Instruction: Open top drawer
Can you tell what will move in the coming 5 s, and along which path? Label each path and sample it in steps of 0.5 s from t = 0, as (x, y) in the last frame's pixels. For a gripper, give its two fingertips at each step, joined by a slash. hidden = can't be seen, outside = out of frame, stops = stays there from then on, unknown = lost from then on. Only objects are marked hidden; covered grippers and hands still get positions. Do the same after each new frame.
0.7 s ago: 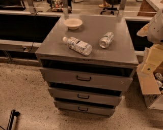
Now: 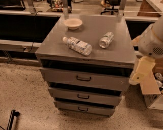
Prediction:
gray drawer with black handle: (85, 76) (85, 76) (85, 76) (85, 76) (85, 76) (85, 76) (85, 76) (85, 76) (85, 77) (85, 79) (85, 81)
robot gripper with yellow fingers: (131, 43)/(132, 83) (115, 64)/(115, 100) (107, 71)/(107, 106) (102, 71)/(104, 106) (99, 74)/(103, 107) (99, 71)/(103, 102) (99, 68)/(102, 96) (100, 71)/(103, 94) (101, 75)/(103, 93) (101, 79)/(104, 94) (101, 81)/(107, 100)

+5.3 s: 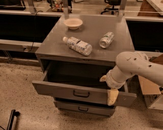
gray drawer with black handle: (84, 83) (84, 83) (84, 83) (84, 83) (84, 83) (84, 83) (84, 84) (84, 86) (84, 87) (83, 90) (83, 93)
robot gripper with yellow fingers: (100, 80)/(110, 105) (101, 75)/(111, 105) (102, 72)/(112, 103) (103, 71)/(113, 98) (106, 76)/(110, 89) (106, 83)/(108, 88) (106, 88)/(107, 90) (105, 92)/(106, 94) (105, 95)/(106, 97) (105, 100)/(106, 102) (105, 106)/(107, 108)

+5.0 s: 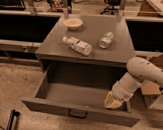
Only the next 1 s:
robot gripper with yellow fingers: (105, 106)/(107, 108) (108, 106)/(110, 108) (113, 97)/(114, 100)

